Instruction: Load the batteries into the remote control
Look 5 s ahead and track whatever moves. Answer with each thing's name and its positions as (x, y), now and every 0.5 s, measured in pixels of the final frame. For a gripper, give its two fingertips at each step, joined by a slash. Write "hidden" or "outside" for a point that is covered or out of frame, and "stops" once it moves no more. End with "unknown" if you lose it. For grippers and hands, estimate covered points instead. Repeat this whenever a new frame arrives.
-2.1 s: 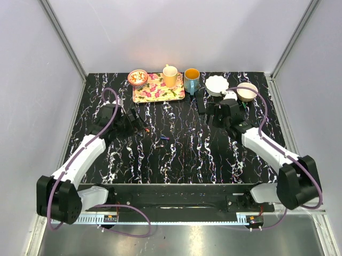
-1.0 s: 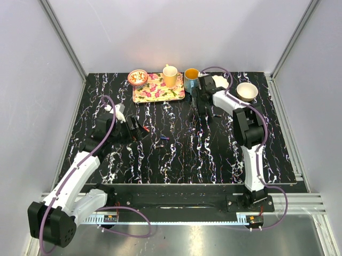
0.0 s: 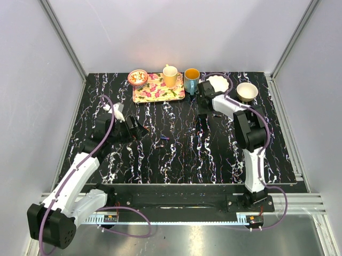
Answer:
black remote control: (202, 106) (185, 135) (180, 147) (178, 150) (178, 150) (178, 150) (178, 150) (178, 150) (178, 150) (177, 149) (173, 137)
left gripper: (143, 139)/(149, 131) (136, 142)/(141, 131) (141, 144)/(148, 136) (145, 148)/(152, 140) (151, 148)/(158, 140) (175, 148)/(178, 140) (175, 144)/(187, 141) (171, 143)/(189, 144) (170, 141)/(187, 142) (172, 140)/(183, 141) (171, 129)/(177, 128)
right gripper: (198, 113)/(207, 113) (180, 136)/(190, 137) (175, 147)/(186, 149) (173, 150)/(186, 152) (177, 148)/(189, 149) (196, 152)/(199, 144) (202, 154)/(203, 143) (204, 156)/(205, 145) (204, 157)/(205, 146) (205, 158)/(206, 146) (193, 148)/(195, 139)

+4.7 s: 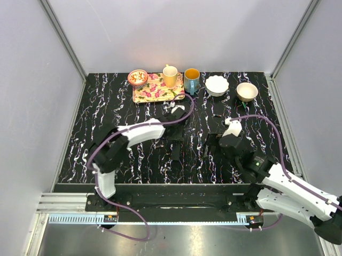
black remote control: (176, 148) (170, 127) (173, 127) (174, 127) (173, 127) (185, 121) (186, 126) (186, 127) (187, 128) (187, 128) (182, 128)
left gripper: (172, 140)/(182, 140) (170, 121)/(173, 117) (172, 119)/(174, 116) (172, 119)/(174, 116) (172, 118)/(174, 116) (169, 114)/(173, 109) (181, 126)/(185, 120) (186, 130)/(189, 123) (187, 131)/(190, 124) (187, 131)/(190, 125) (183, 131)/(186, 126)
right gripper: (204, 157)/(205, 145) (183, 140)/(187, 134) (177, 139)/(181, 134) (173, 140)/(177, 135) (171, 141)/(174, 138) (183, 138)/(187, 135) (185, 140)/(188, 137) (185, 141)/(189, 137) (185, 142)/(189, 138) (186, 142)/(189, 138) (185, 141)/(190, 136)

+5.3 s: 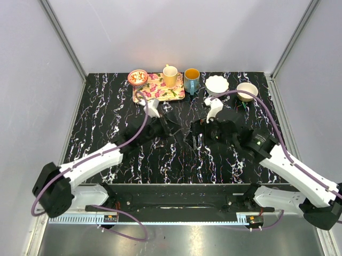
black remote control: (176, 128) (165, 126) (161, 125) (160, 125) (160, 125) (160, 125) (161, 125) (166, 123) (175, 128) (177, 130) (177, 130)
black battery cover: (180, 139) (173, 134) (170, 132) (169, 132) (169, 132) (169, 132) (170, 132) (175, 133) (180, 139) stops
left gripper: (178, 131)/(181, 127) (166, 128)/(170, 123) (162, 126)/(166, 121) (162, 126)/(165, 121) (162, 126)/(165, 121) (161, 126)/(164, 121) (162, 125)/(165, 120) (167, 124)/(170, 118) (175, 128)/(178, 123) stops
right gripper: (184, 140)/(190, 132) (180, 134)/(184, 129) (169, 132)/(175, 128) (166, 130)/(172, 126) (165, 131)/(170, 127) (166, 131)/(170, 127) (167, 131)/(172, 127) (169, 134)/(176, 127) (183, 148)/(181, 137) (186, 151)/(181, 140) (187, 150)/(181, 141)

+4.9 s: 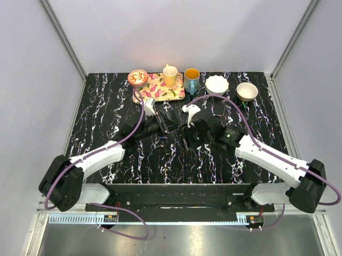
black remote control: (177, 130) (177, 130) (178, 127) (171, 124) (157, 135) (149, 142) (151, 143) (152, 143) (153, 144) stops
black battery cover: (182, 141) (182, 141) (185, 140) (195, 142) (201, 138) stops
left gripper: (177, 129)/(180, 125) (177, 129)/(181, 125) (180, 127)/(183, 123) (172, 126)/(175, 122) (160, 138)/(163, 133) (152, 144)/(156, 139) (153, 144)/(156, 140) (155, 144)/(158, 140) (157, 146)/(160, 142) stops
right gripper: (186, 150)/(181, 141) (187, 150)/(181, 143) (189, 149)/(183, 141) (197, 151)/(193, 141) (199, 144)/(204, 140) (196, 140)/(206, 139) (198, 136)/(213, 135) (225, 115)/(233, 118) (223, 113)/(232, 117) (210, 112)/(221, 115) (210, 115)/(222, 117)

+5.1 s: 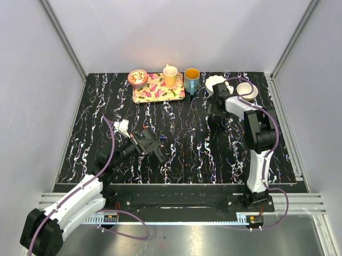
black battery: (217, 116) (217, 116) (216, 117) (215, 124) (216, 136) (216, 138) stops
right gripper: (210, 115)/(222, 117) (212, 115)/(220, 116) (214, 116)/(219, 117) (213, 123)/(218, 124) (215, 135)/(219, 134) (215, 137)/(219, 136) (215, 137)/(221, 138) (213, 132)/(225, 136) (212, 130)/(224, 129) (212, 135)/(222, 133) (214, 137)/(219, 136)

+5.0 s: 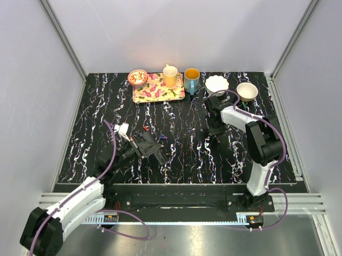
black remote control: (154, 148) (157, 146) (163, 141) (171, 135) (173, 135) (174, 135) stops
black battery: (216, 139) (213, 132) (203, 133) (184, 143) (180, 144) (179, 144) (178, 143) hidden hidden hidden (180, 145)
left gripper: (159, 149)/(162, 145) (161, 147)/(164, 143) (166, 143)/(169, 138) (174, 136)/(176, 132) (175, 136)/(178, 132) (176, 135)/(178, 131) (176, 135)/(179, 131) (177, 137)/(179, 133) (176, 135)/(179, 131) (175, 134)/(178, 130) (178, 134)/(181, 130)
right gripper: (214, 137)/(219, 136) (211, 130)/(215, 131) (201, 131)/(204, 132) (183, 141)/(186, 143) (179, 140)/(182, 142) (178, 140)/(181, 142) (177, 140)/(180, 142) (178, 144)/(182, 145) (178, 144)/(182, 146) (178, 148)/(182, 148) (184, 150)/(188, 149)

